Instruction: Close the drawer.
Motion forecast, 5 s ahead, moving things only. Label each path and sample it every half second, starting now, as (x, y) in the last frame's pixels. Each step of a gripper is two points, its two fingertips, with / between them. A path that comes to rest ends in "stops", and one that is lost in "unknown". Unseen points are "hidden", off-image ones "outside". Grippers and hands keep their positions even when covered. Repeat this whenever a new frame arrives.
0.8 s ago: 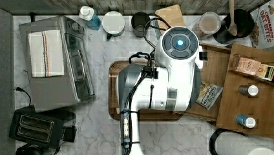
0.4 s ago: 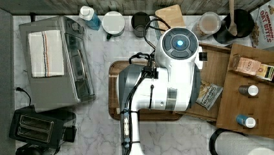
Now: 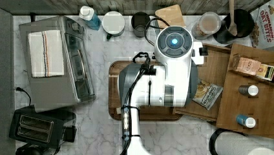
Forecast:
wooden drawer with black handle: (202, 81) (202, 81) (202, 81) (202, 81) (202, 81) (202, 81) (202, 81) (212, 83) (227, 86) (240, 89) (242, 89)
bag of potato chips: (201, 90) (201, 90) (201, 90) (201, 90) (201, 90) (201, 90) (201, 90) (208, 92) hidden hidden hidden
gripper: (171, 66)/(167, 63) (161, 55)/(158, 53) (149, 77)/(146, 76) (149, 78)/(146, 77) (149, 79)/(146, 78) (152, 77)/(149, 76) (164, 72)/(160, 71) (175, 72)/(172, 72) (190, 75)/(186, 74) (205, 78)/(202, 78) (207, 78)/(204, 78)

